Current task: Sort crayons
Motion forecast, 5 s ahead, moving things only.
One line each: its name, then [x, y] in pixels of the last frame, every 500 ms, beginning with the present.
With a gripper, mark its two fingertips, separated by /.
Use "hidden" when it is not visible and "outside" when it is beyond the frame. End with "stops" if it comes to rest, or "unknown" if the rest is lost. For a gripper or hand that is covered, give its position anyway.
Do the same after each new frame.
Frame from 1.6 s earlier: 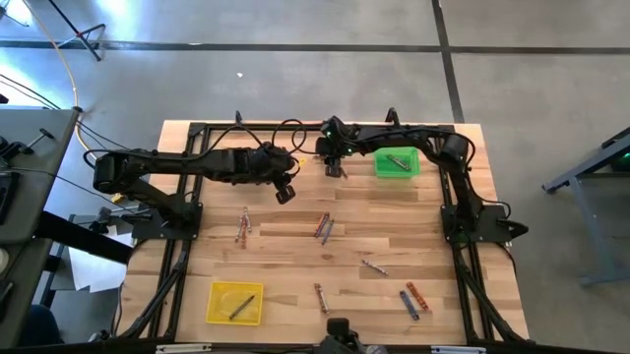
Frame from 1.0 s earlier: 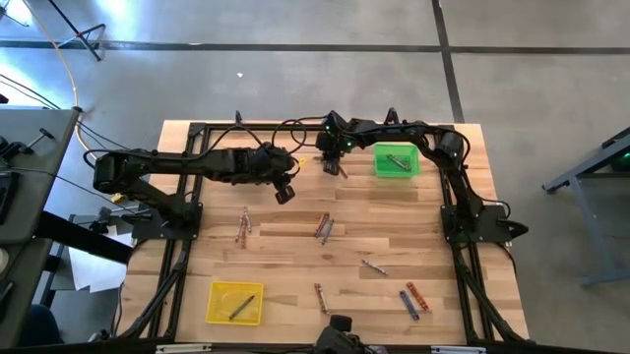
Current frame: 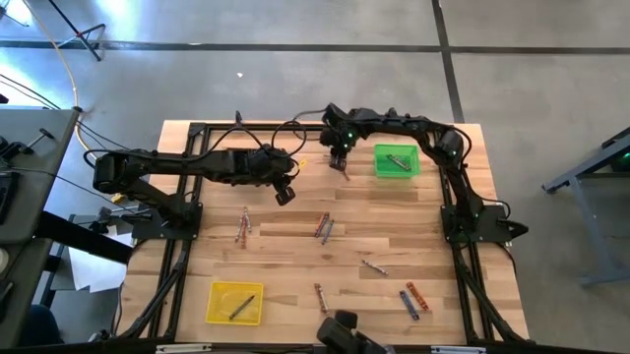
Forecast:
gray-green crayon: [335, 158] hidden hidden hidden [406, 162] [406, 162] [407, 162] [407, 162] [407, 162] [407, 162] hidden
robot's left gripper: [291, 171]/[294, 176] [285, 176]/[288, 181] [284, 174]/[287, 179] [285, 175]/[288, 180] [285, 175]/[288, 181] [286, 175]/[289, 180] [286, 174]/[289, 180] [286, 174]/[289, 180] [310, 174]/[311, 180] [331, 158]/[332, 164] [345, 153]/[344, 159]
robot's right gripper: [332, 156]/[332, 156] [361, 156]/[361, 155] [384, 156]/[384, 156] [402, 157]/[402, 157] [402, 154]/[405, 151] [396, 159]/[399, 156] [361, 165]/[363, 161] [351, 169]/[353, 164] [369, 158]/[372, 153] [390, 152]/[393, 147] [393, 153]/[396, 148]

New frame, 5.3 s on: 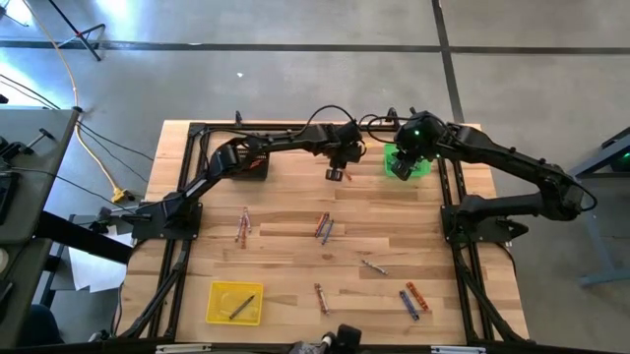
robot's left gripper: [346, 156]/[345, 161] [352, 161]/[350, 167] [354, 166]/[353, 172] [351, 169]/[350, 174] [349, 165]/[347, 170] [350, 166]/[348, 172] [352, 173]/[350, 179] [353, 171]/[352, 176] [356, 169]/[355, 174] [359, 160]/[359, 165] [326, 144]/[328, 150]
robot's right gripper: [394, 154]/[397, 149] [394, 154]/[397, 149] [394, 155]/[398, 149] [396, 156]/[399, 151] [397, 157]/[400, 152] [397, 157]/[400, 152] [397, 157]/[400, 152] [397, 158]/[400, 152] [398, 158]/[401, 153] [396, 162]/[399, 156] [370, 158]/[373, 154]

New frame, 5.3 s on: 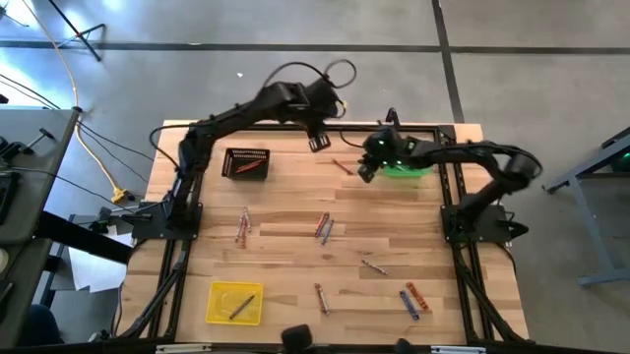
orange crayon: [343, 167] [343, 167] [343, 167] [344, 165] [348, 164] [359, 151] [360, 143] [349, 154] [346, 165] [346, 168] [344, 173]
robot's left gripper: [318, 120]/[321, 126] [285, 88]/[289, 94] [270, 85]/[276, 91] [267, 88]/[272, 94] [258, 95]/[263, 101] [254, 101]/[259, 107] [286, 146]/[290, 152] [309, 159]/[311, 165] [325, 163]/[327, 169] [332, 170]/[334, 179] [331, 164]/[334, 176]
robot's right gripper: [359, 161]/[362, 157] [343, 167]/[346, 162] [341, 168]/[344, 164] [345, 168]/[345, 168] [349, 166]/[349, 166] [355, 155]/[355, 155] [359, 135]/[359, 135] [348, 158]/[348, 158] [345, 168]/[345, 168] [344, 169]/[344, 169] [344, 174]/[344, 174]

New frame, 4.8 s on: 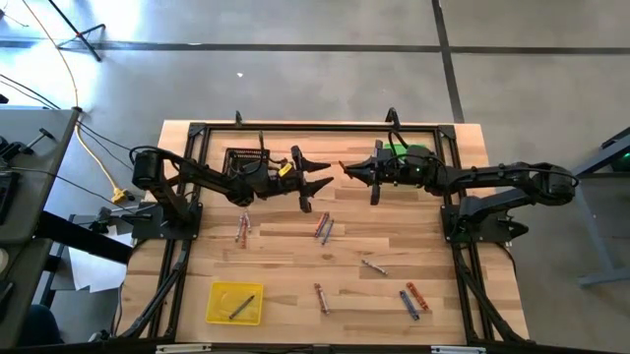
orange crayon: [345, 169] [343, 178] [345, 184] [338, 200] [336, 206] stops
robot's left gripper: [331, 165]/[334, 177] [335, 164]/[338, 176] [341, 170]/[343, 182] [341, 173]/[343, 185] [336, 176]/[340, 187] [332, 187]/[335, 197] [325, 191]/[329, 200] [314, 193]/[319, 202] [297, 187]/[303, 196] stops
robot's right gripper: [344, 170]/[344, 170] [342, 179]/[342, 179] [342, 180]/[342, 180] [342, 184]/[342, 184] [352, 185]/[352, 184] [349, 195]/[351, 187] [345, 203]/[346, 195] [343, 206]/[344, 198] [343, 209]/[344, 202] [344, 214]/[345, 207] [345, 211]/[346, 209]

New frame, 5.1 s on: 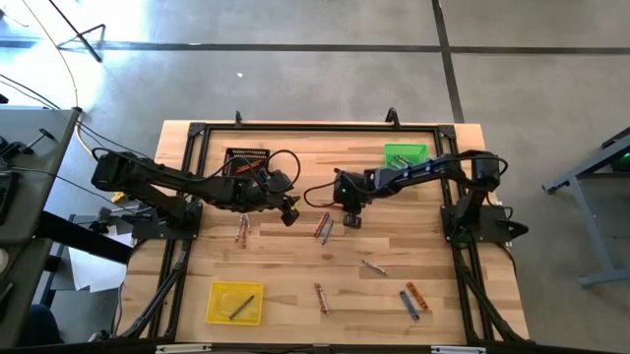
orange crayon: [340, 206] [337, 201] [337, 182] [330, 171] [315, 180] [310, 182] stops
robot's left gripper: [294, 188]/[300, 197] [293, 188]/[299, 197] [287, 183]/[295, 191] [298, 182]/[303, 191] [296, 181]/[300, 191] [298, 180]/[301, 191] [303, 177]/[306, 188] [304, 178]/[306, 189] [307, 177]/[310, 189] [309, 181]/[309, 182] [309, 181]/[309, 181]
robot's right gripper: [346, 213]/[346, 212] [346, 205]/[346, 205] [346, 187]/[346, 187] [337, 176]/[337, 176] [322, 187]/[322, 187] [315, 184]/[315, 184] stops

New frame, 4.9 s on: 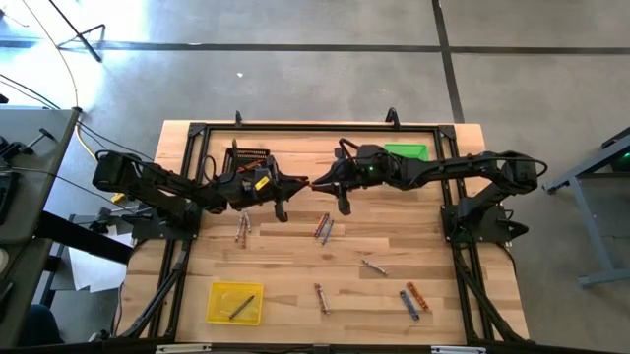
orange crayon: [305, 183] hidden hidden hidden hidden [259, 167] stops
robot's left gripper: [309, 181]/[309, 181] [292, 160]/[292, 160] [252, 151]/[253, 151] [252, 154]/[258, 156] [283, 162]/[288, 167] [246, 220]/[252, 222] [235, 228]/[240, 231] [235, 232]/[241, 234] [237, 229]/[243, 232] [236, 231]/[239, 233] [235, 226]/[235, 226]
robot's right gripper: [313, 186]/[313, 183] [333, 173]/[335, 164] [349, 185]/[351, 176] [355, 189]/[356, 180] [365, 194]/[366, 185] stops

